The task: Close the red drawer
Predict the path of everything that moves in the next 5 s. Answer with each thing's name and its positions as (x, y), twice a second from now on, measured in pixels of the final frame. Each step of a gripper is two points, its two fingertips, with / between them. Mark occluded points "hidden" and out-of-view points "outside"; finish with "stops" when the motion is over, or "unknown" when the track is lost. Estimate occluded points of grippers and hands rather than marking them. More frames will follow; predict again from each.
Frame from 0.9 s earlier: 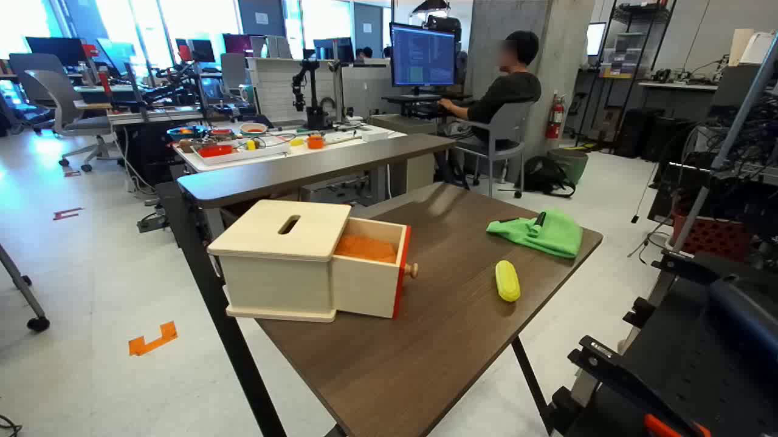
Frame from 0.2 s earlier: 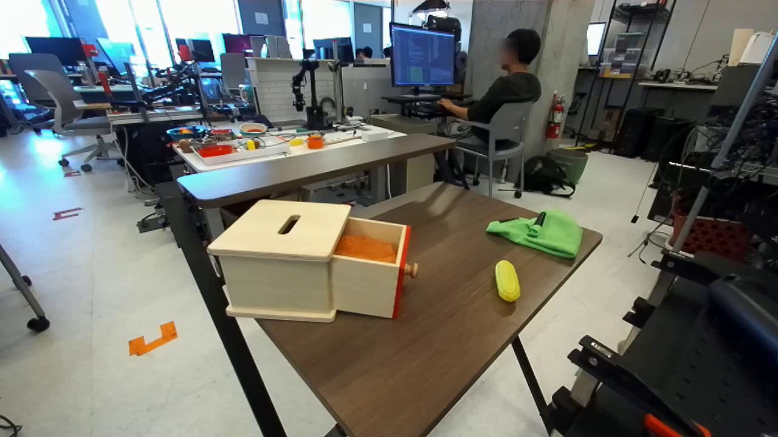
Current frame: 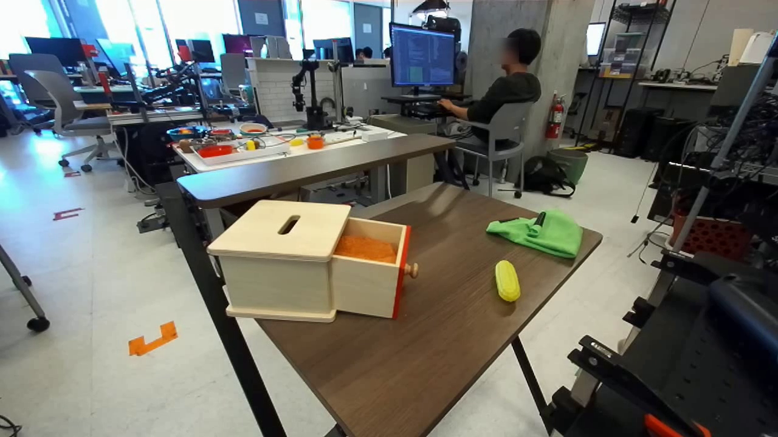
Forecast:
wooden drawer with red front: (356, 266) (356, 266) (356, 266) (356, 266) (356, 266) (356, 266) (345, 263) (317, 261) (302, 260) (293, 259) (293, 259)
gripper: outside (625, 129)/(624, 142) (524, 200)/(528, 226) (472, 238)/(480, 269) (434, 241)/(435, 274) (421, 250)/(415, 282) (410, 250)/(399, 281) (383, 246)/(368, 276) (361, 248)/(343, 278) (367, 246)/(348, 275) (422, 235)/(408, 260)

